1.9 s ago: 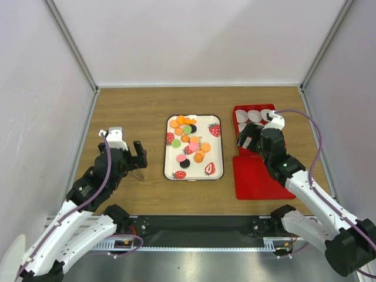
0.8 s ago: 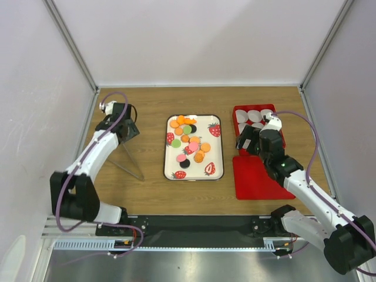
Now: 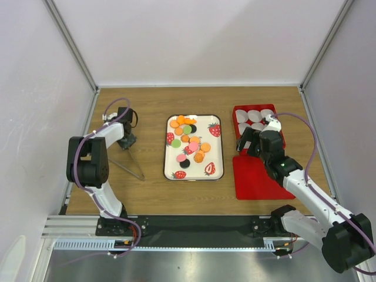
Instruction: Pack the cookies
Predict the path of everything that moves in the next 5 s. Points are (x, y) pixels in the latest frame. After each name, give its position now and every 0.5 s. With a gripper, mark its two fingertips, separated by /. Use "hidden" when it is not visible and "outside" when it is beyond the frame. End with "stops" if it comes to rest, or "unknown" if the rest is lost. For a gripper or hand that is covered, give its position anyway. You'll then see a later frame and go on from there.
metal tongs: (125, 161) (130, 158) (144, 128) (175, 122) (187, 117) (190, 116) (189, 116) (190, 116) (199, 118) (208, 120) (218, 127)
robot's left gripper: (126, 148)/(128, 146) (130, 145)/(130, 145) (145, 109)/(145, 109) (176, 99)/(176, 99) (186, 96)/(186, 96) (187, 96)/(187, 96) (189, 96)/(189, 96) (191, 95)/(189, 97) (192, 94)/(191, 96) (178, 89)/(179, 89) (167, 106)/(174, 103)
robot's right gripper: (238, 141)/(256, 145) (236, 142)/(254, 146) (221, 142)/(236, 143) (201, 138)/(207, 134) (185, 131)/(190, 128) (183, 129)/(187, 127) (184, 127)/(187, 127) (187, 126)/(191, 125) (196, 128)/(201, 126) (206, 130)/(212, 129) (215, 134)/(222, 133)

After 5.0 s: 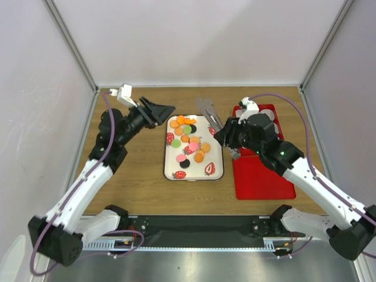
metal tongs: (219, 127) (218, 146) (219, 159) (218, 165) (216, 170) (219, 170) (223, 169) (229, 153) (235, 141) (241, 134) (246, 127)
round orange dotted cookie: (199, 158) (199, 158) (199, 158) (199, 158) (199, 157) (204, 156) (209, 156) (216, 138) (223, 127) (230, 122) (237, 117)
robot's left gripper: (166, 109)/(173, 106) (149, 144)/(160, 144) (148, 152)/(160, 154) (148, 152)/(160, 155) stops
robot's right gripper: (215, 135)/(223, 135) (216, 153)/(224, 151) (219, 166)/(227, 164) (218, 175)/(227, 172) (215, 178)/(225, 175) (219, 177)/(226, 175) (223, 176)/(229, 174) (225, 168)/(230, 167) (246, 129)/(250, 130) stops

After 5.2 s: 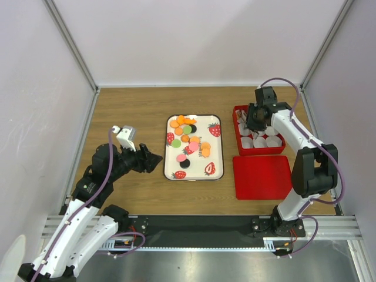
metal tongs: (248, 125) (245, 126) (229, 147) (218, 163) (216, 164) (215, 163) (232, 147) (255, 125) (259, 124) (258, 125) (258, 121)
orange flower-shaped cookie: (206, 153) (206, 153) (206, 153) (206, 153) hidden hidden hidden (251, 109) (254, 113) stops
robot's right gripper: (246, 128)/(252, 129) (251, 120)/(258, 122) (223, 164)/(233, 162) (219, 170)/(229, 167) (215, 170)/(223, 167) (216, 170)/(223, 167) (217, 163)/(224, 161) (252, 129)/(259, 130) (258, 127)/(264, 129) stops

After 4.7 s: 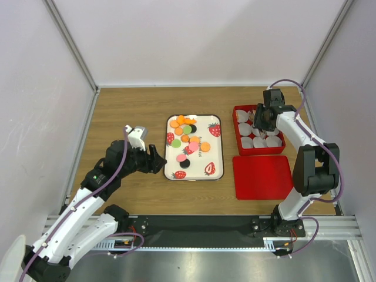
metal tongs: (257, 125) (258, 119) (221, 144) (217, 157) (216, 157) (217, 153) (243, 128) (266, 118) (268, 120) (269, 119) (256, 119)
round orange cookie: (206, 147) (206, 147) (206, 147) (206, 147) (205, 146) (207, 140) (236, 114) hidden hidden hidden hidden
robot's right gripper: (255, 127)/(263, 129) (255, 123)/(264, 125) (221, 150)/(230, 147) (216, 163)/(225, 160) (216, 165)/(224, 162) (216, 161)/(223, 158) (234, 136)/(241, 135) (264, 123)/(270, 124) (266, 125)/(273, 126) (265, 126)/(275, 128) (263, 119)/(273, 121)

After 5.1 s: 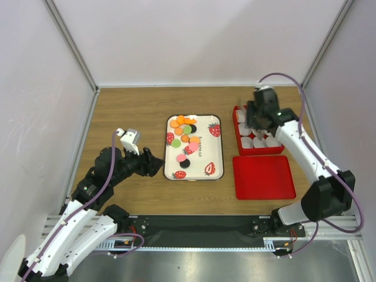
metal tongs: (251, 119) (209, 155) (196, 168) (193, 167) (195, 162) (211, 148) (244, 134) (253, 132) (250, 133) stops
round pink cookie: (181, 158) (181, 158) (181, 158) hidden hidden (198, 133) (237, 120) (247, 119) (245, 120) (245, 125) (244, 128)
robot's right gripper: (248, 124)/(258, 124) (208, 162)/(217, 157) (197, 176)/(206, 170) (193, 174)/(202, 168) (195, 171)/(201, 168) (214, 145)/(221, 143) (255, 134)/(262, 135) (251, 137)/(257, 137) (250, 138)/(256, 139) stops

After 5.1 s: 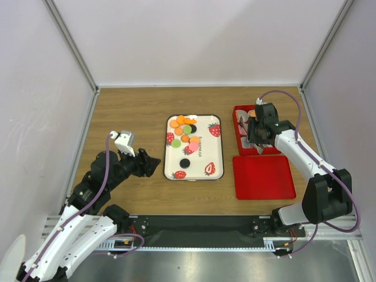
metal tongs: (251, 135) (233, 140) (209, 152) (203, 158) (201, 158) (219, 147) (251, 133) (262, 137) (261, 138) (260, 136) (205, 165)
round pink cookie: (193, 146) (193, 146) hidden hidden hidden hidden hidden hidden hidden hidden (257, 132)
robot's right gripper: (249, 140)/(258, 140) (240, 137)/(250, 137) (207, 164)/(216, 160) (202, 163)/(211, 159) (204, 165)/(210, 162) (208, 158)/(214, 155) (253, 134)/(260, 135) (258, 142)/(265, 143) (258, 143)/(267, 145) (257, 141)/(268, 143) (203, 171)/(215, 166)

